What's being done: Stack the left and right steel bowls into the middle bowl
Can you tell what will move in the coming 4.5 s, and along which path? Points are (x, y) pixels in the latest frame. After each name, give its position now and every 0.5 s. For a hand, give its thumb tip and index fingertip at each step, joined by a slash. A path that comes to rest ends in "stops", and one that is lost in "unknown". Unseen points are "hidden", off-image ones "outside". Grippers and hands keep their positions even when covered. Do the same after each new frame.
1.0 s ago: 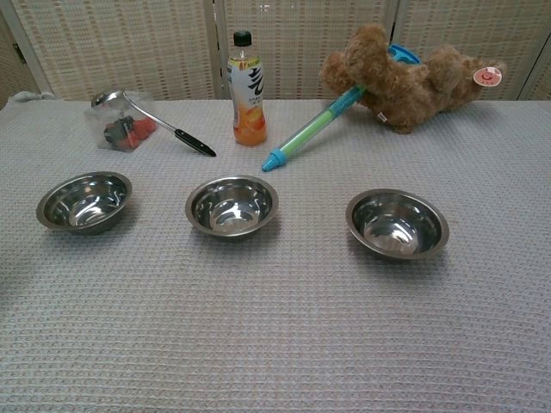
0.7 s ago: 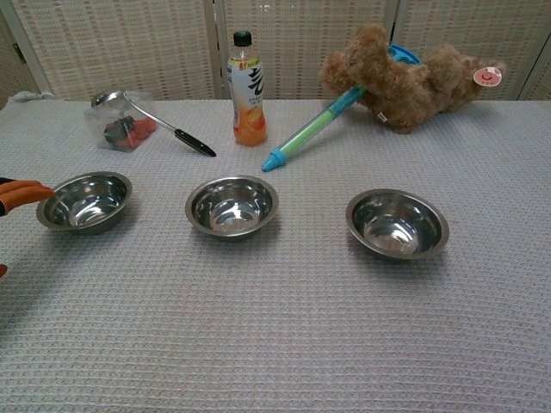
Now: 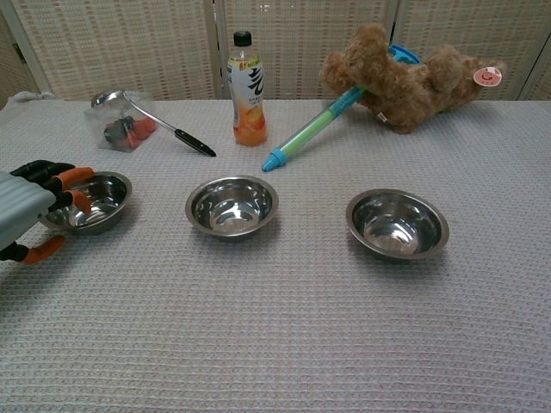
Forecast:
steel bowl: (84, 203) (105, 170) (195, 178) (231, 207) stops
steel bowl: (397, 225) (397, 225) (397, 225) (397, 225) (397, 225) (397, 225) (373, 210) (286, 179) (235, 186) (229, 204)
left robot hand: (63, 238)/(88, 211) (89, 202)/(90, 193) (170, 211)/(172, 203) (205, 231)/(244, 188) (109, 229)/(154, 165) (0, 211)/(21, 145) outside outside outside outside
right robot hand: outside outside outside outside outside (478, 270)/(434, 216) (399, 249)/(389, 224) (303, 217)/(299, 196) (257, 212)/(229, 165) (357, 202)/(310, 122)

